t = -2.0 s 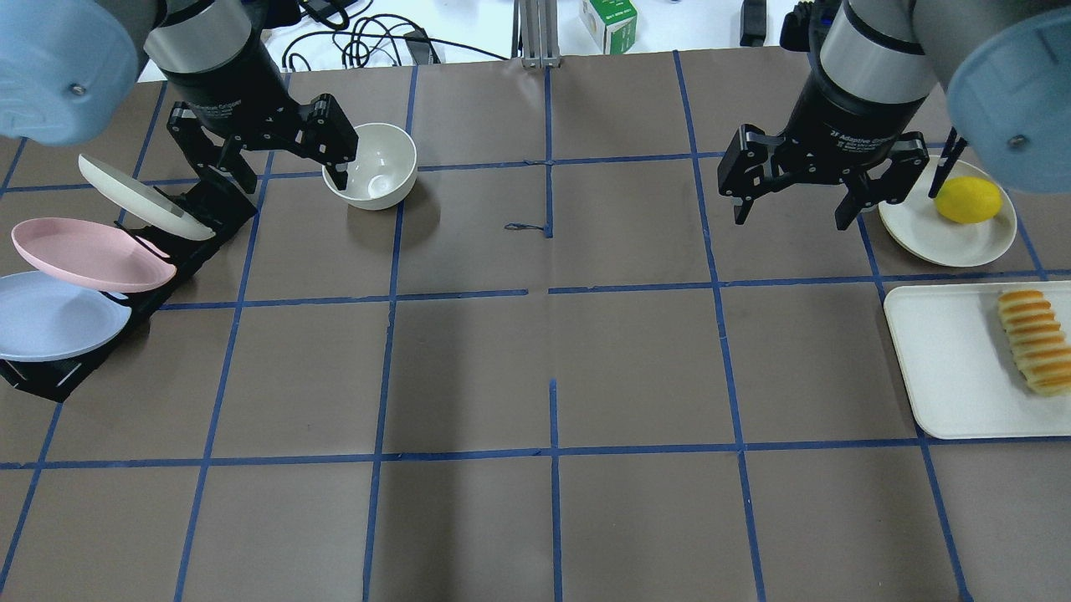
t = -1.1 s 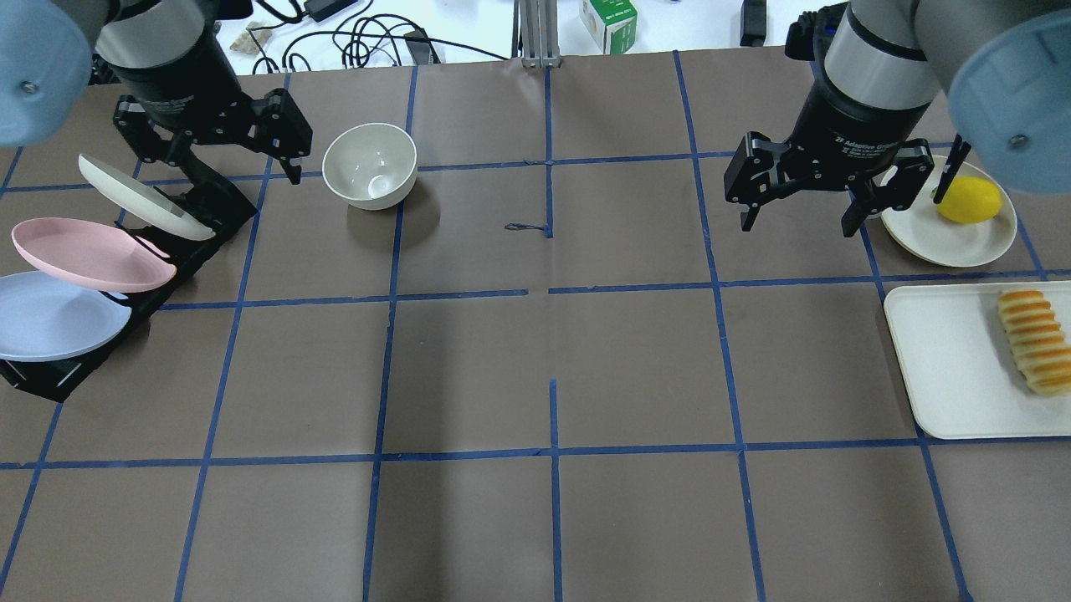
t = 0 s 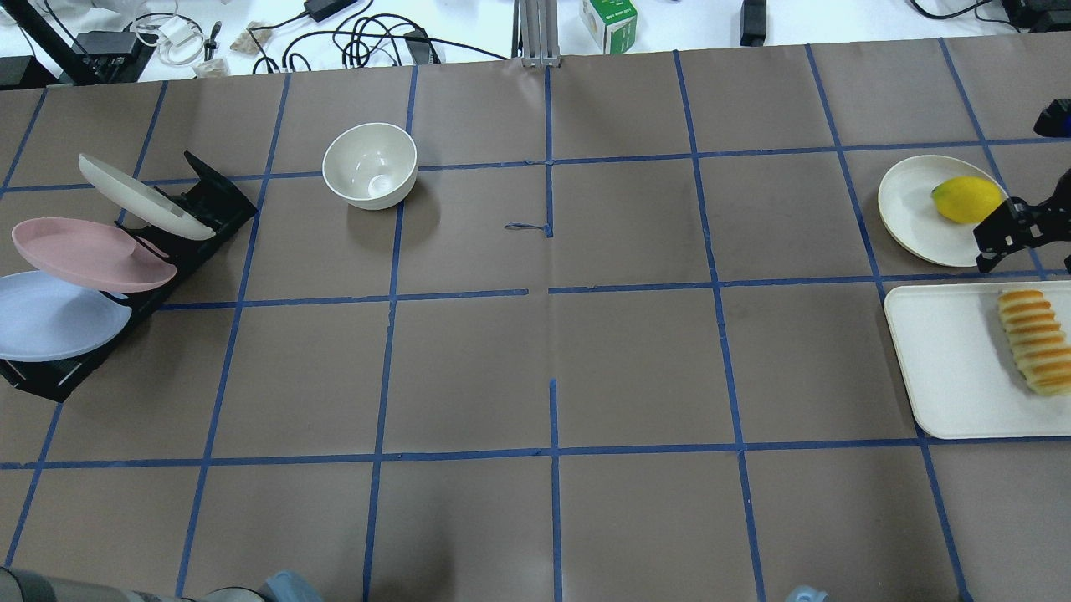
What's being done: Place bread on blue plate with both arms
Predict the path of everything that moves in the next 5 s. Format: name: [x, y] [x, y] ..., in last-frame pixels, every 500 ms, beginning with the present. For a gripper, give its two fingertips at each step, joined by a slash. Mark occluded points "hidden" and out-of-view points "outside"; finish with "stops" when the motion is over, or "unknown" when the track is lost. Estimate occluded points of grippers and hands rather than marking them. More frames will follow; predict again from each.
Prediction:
blue plate: [52, 316] [52, 316] [52, 316] [52, 316] [52, 316] [51, 314] [46, 314] [13, 320] [4, 344] [60, 331] [198, 298]
ridged golden bread: [1036, 341] [1036, 341] [1036, 341] [1036, 341] [1036, 341] [1041, 318] [1035, 291] [971, 244] [895, 228] [827, 224] [793, 228]
robot's left gripper: outside outside outside outside outside outside outside outside outside outside [125, 287]/[125, 287]
robot's right gripper: [985, 268]/[1066, 271] [1021, 287]/outside [1009, 312]/outside [996, 327]/[1061, 334] [1013, 335]/[1049, 339] [1042, 323]/[1058, 324] [1028, 284]/[1036, 285] [960, 238]/[969, 239] [890, 216]/[899, 217] [806, 212]/[816, 214] [784, 212]/[793, 213]

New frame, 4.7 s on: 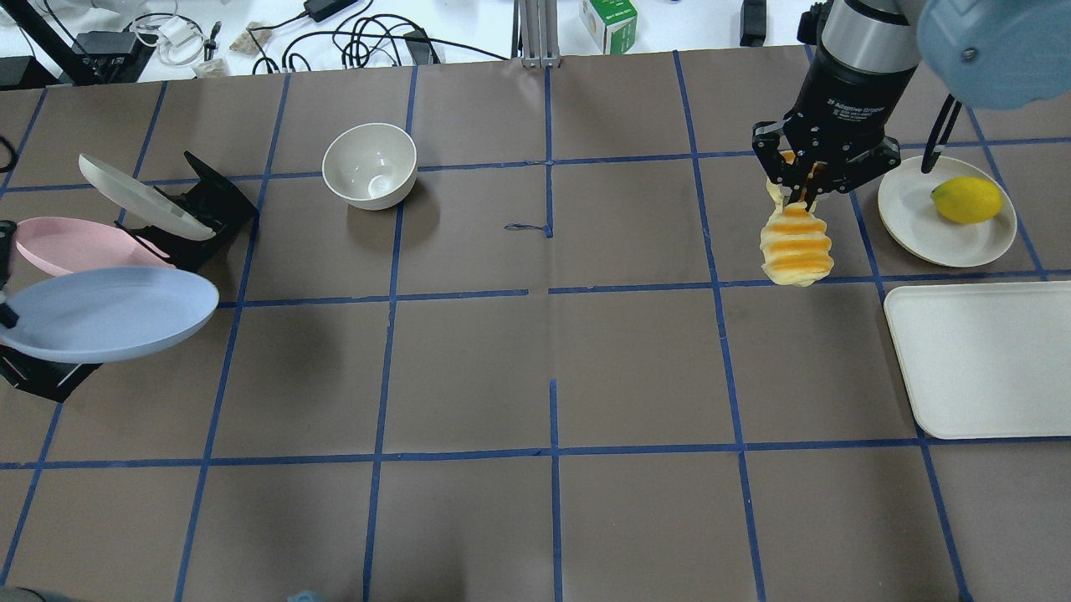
blue plate: [107, 314] [285, 283] [462, 251] [527, 267] stops
ridged golden bread: [795, 226] [792, 230] [789, 233] [771, 236] [695, 237] [635, 250] [582, 264] [544, 276] [534, 279] [524, 281] [514, 284]
robot's left gripper: [3, 330]/[3, 330] [244, 241]/[244, 241] [419, 246]/[419, 246] [468, 281]/[468, 281] [458, 275]/[482, 266] [391, 244]/[452, 223] [296, 232]/[372, 211] [261, 217]/[342, 202] [256, 199]/[339, 185] stops
robot's right gripper: [788, 211]/[797, 213] [783, 214]/[793, 215] [781, 218]/[790, 219] [765, 222]/[774, 224] [693, 221]/[702, 222] [626, 230]/[634, 230] [574, 247]/[582, 247] [538, 258]/[544, 259] [523, 275]/[544, 276] [506, 259]/[566, 264] [563, 221]/[627, 225]

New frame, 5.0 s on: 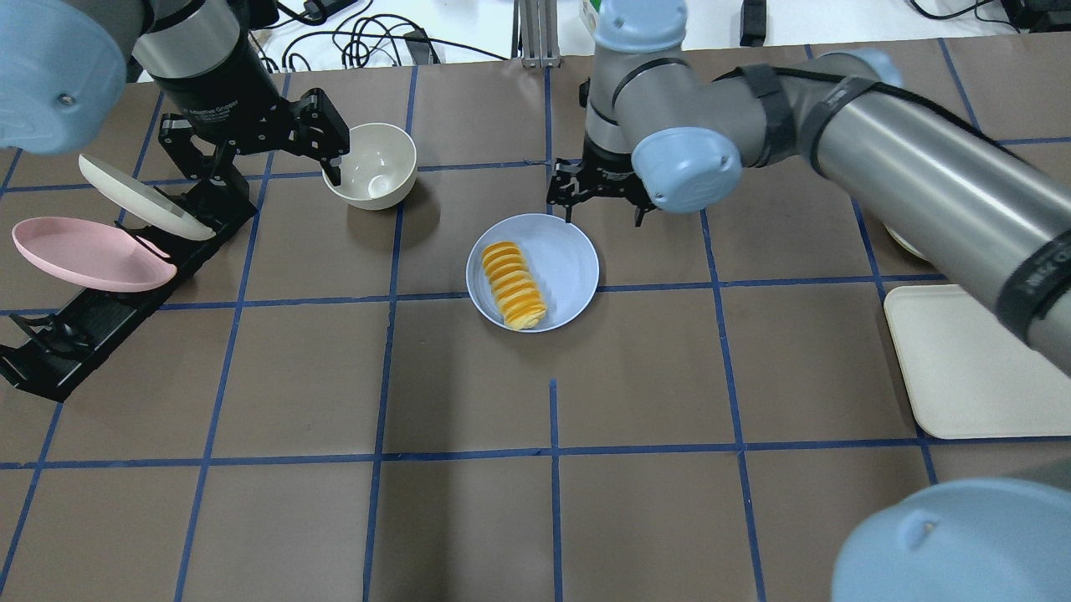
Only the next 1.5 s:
robot's right gripper: [569, 218]/[633, 223] [709, 180]/[782, 185] [776, 190]/[867, 196] [759, 203]/[852, 206]

